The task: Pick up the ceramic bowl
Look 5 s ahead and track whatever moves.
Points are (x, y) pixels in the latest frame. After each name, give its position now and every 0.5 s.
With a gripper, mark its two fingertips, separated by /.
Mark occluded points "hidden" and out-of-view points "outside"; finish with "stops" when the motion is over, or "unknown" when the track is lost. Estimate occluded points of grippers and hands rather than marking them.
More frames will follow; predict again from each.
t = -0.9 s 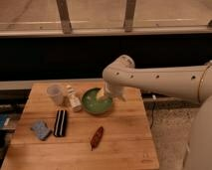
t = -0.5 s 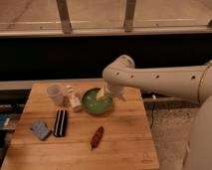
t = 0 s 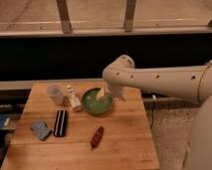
green ceramic bowl: (97, 101) (97, 101) (97, 101) (97, 101) (97, 101) (97, 101) (97, 101) (97, 101) (97, 101) (97, 101) (92, 100)
robot's right gripper: (99, 100)/(122, 100) (99, 100)/(122, 100) (99, 100)/(122, 100) (98, 98)/(122, 97) (98, 100)/(121, 99) (96, 100)/(117, 100) (96, 101)/(116, 102) (98, 103)/(119, 104) (101, 105)/(120, 107) (100, 107)/(113, 108) (104, 104)/(107, 105)

